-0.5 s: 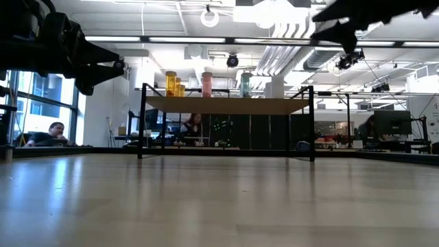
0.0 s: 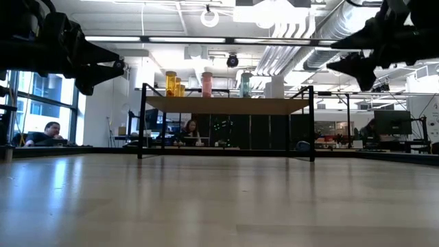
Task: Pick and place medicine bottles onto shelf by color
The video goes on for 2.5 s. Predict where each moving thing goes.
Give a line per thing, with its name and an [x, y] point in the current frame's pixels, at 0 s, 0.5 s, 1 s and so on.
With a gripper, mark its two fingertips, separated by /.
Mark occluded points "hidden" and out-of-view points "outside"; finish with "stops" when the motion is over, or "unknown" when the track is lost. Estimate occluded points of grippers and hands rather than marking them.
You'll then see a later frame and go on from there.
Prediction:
robot's right gripper: [329, 48]/[325, 65] [337, 57]/[332, 75] [340, 68]/[336, 85] stops

